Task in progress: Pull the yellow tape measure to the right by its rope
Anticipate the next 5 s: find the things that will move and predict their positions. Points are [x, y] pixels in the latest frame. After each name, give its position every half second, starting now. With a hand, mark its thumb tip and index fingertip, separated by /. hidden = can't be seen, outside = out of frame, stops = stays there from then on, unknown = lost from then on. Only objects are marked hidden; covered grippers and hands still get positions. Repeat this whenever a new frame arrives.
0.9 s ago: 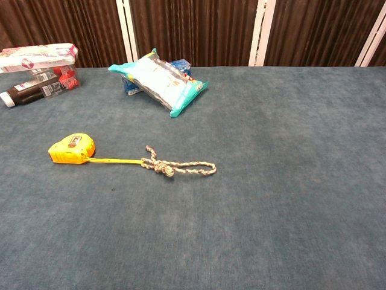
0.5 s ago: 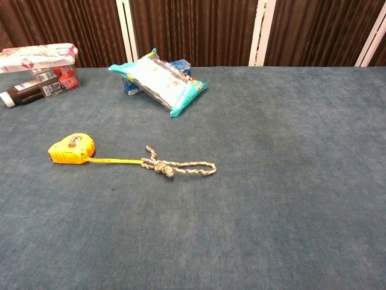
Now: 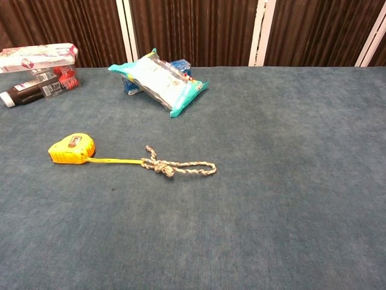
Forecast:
five-fingered robot hand: outside [314, 146]/[288, 99] [250, 157]/[231, 129] [211, 172]/[199, 153] [206, 183]/[195, 165] [203, 182]/[199, 170] [201, 179]/[202, 173] [204, 182]/[192, 165] [198, 184]/[197, 173] [198, 177]/[201, 173] [198, 178]/[196, 173]

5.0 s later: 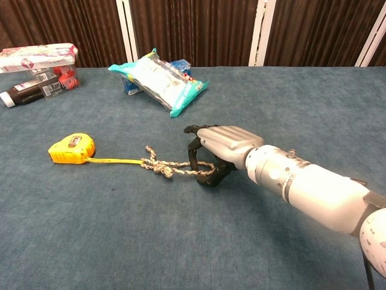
yellow tape measure: [73, 150] [73, 150] [85, 152] [142, 152] [223, 145] [265, 143] [276, 143] stops
knotted beige rope: [174, 166] [176, 164] [196, 143] [249, 120] [330, 113] [372, 116] [383, 117] [378, 130] [377, 170] stops
five-fingered robot hand: [198, 178]/[196, 173] [200, 170]/[202, 166] [235, 145]/[237, 141] [287, 112]/[289, 108] [358, 98]/[360, 94] outside outside outside [385, 97]/[372, 31] outside outside

